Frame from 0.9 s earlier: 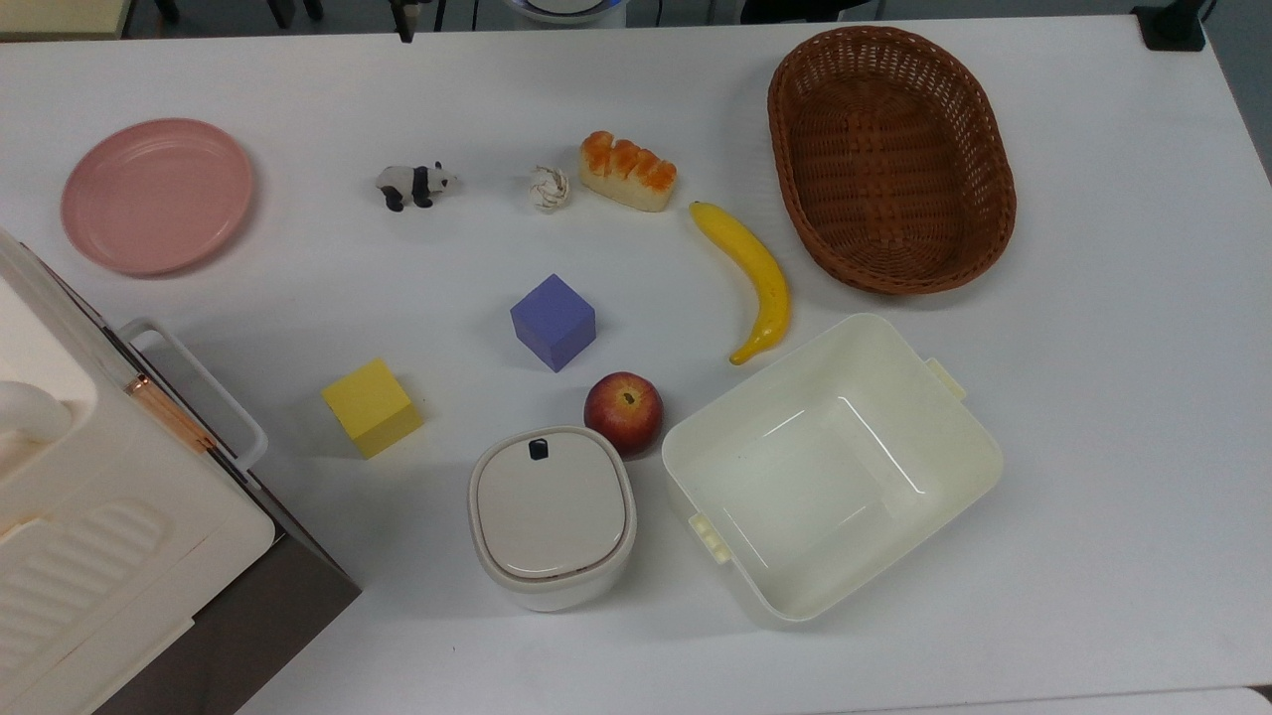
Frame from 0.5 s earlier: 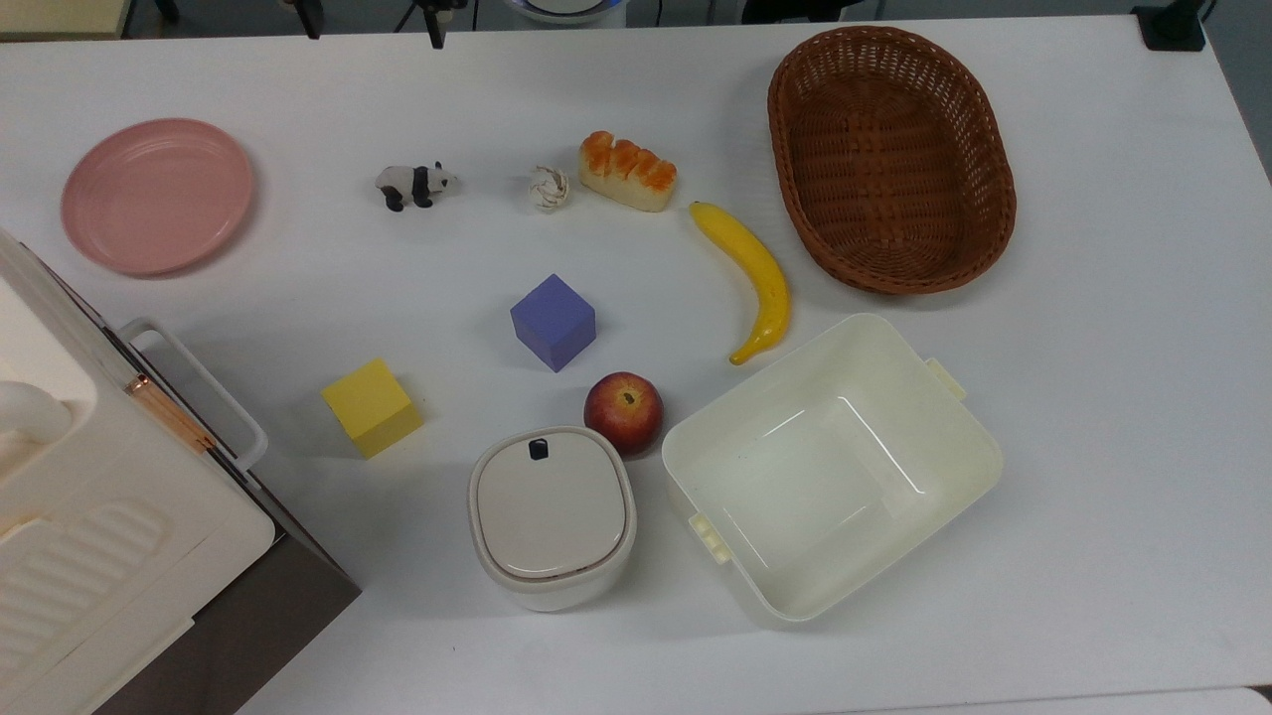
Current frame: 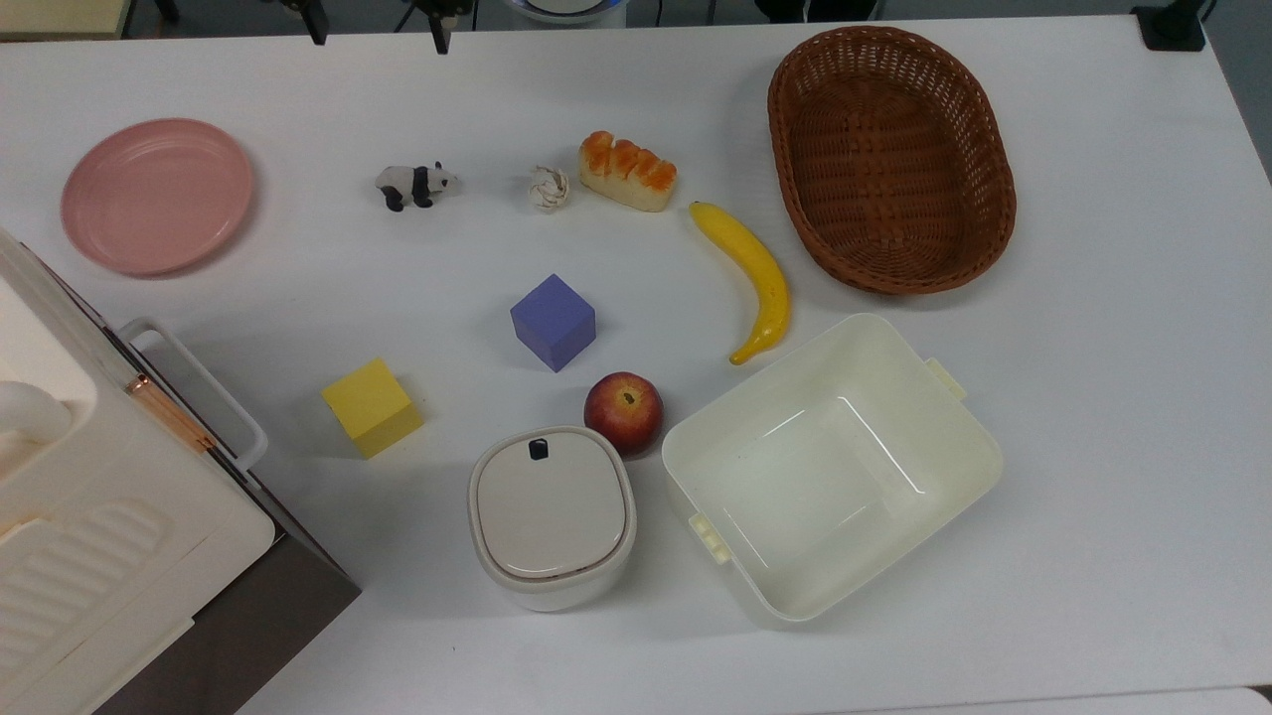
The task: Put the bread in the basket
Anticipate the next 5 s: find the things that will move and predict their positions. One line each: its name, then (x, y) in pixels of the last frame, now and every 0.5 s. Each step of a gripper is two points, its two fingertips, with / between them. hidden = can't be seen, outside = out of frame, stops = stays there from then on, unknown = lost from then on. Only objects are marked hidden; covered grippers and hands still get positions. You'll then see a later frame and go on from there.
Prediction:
bread roll: (628, 171) (628, 171) (628, 171) (628, 171) (628, 171) (628, 171) (628, 171) (628, 171) (628, 169) (631, 173) (664, 179)
gripper: (326, 34)/(438, 42) (351, 54)/(461, 62) (448, 99)/(553, 97) (561, 58)/(647, 25) (578, 112)/(629, 50) (605, 172)/(649, 115) (630, 174)/(668, 115) (626, 192)/(662, 133) (621, 197)/(653, 143) (630, 188)/(640, 174) (652, 195)/(660, 189)

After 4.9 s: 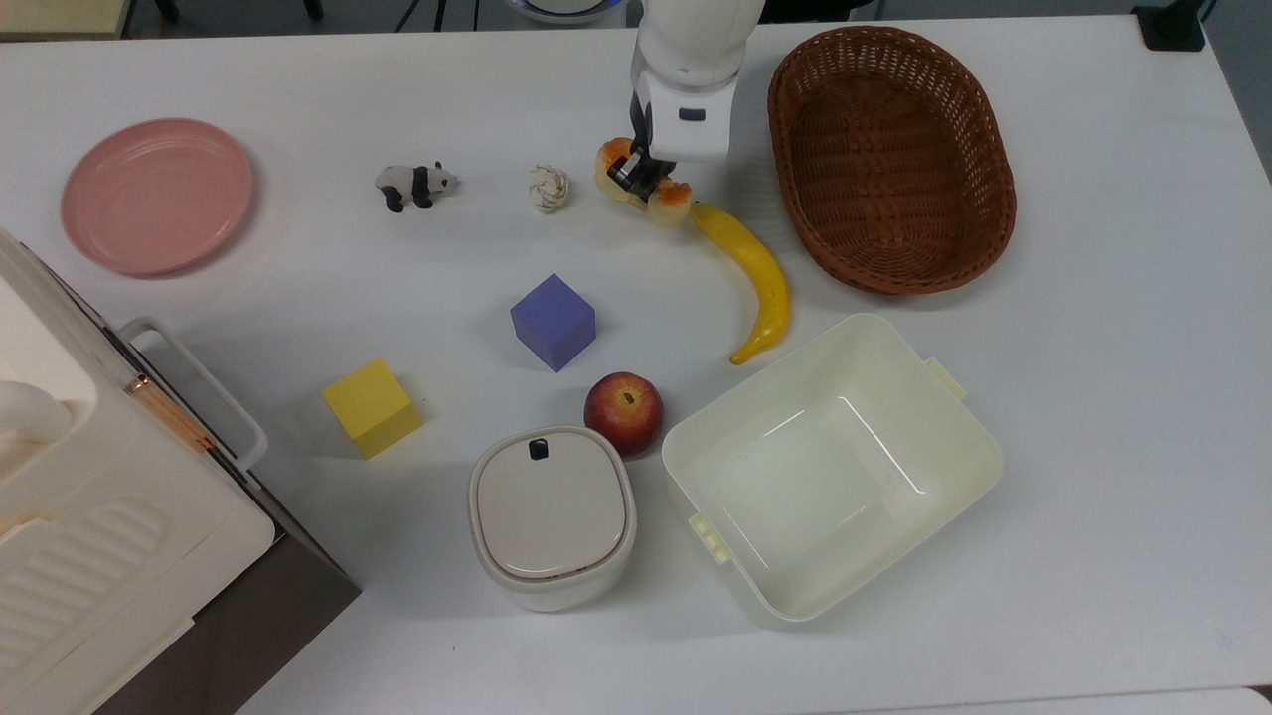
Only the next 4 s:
bread roll: (644, 181) (733, 171) (853, 103) (871, 108) (871, 153) stops
gripper: (644, 195)/(651, 188) (734, 175)/(743, 171) (859, 111)/(866, 106) (871, 120)/(883, 111) (846, 133)/(903, 93) (749, 122)/(830, 97) (531, 71)/(638, 73) (401, 36)/(512, 50) (421, 34)/(531, 39)

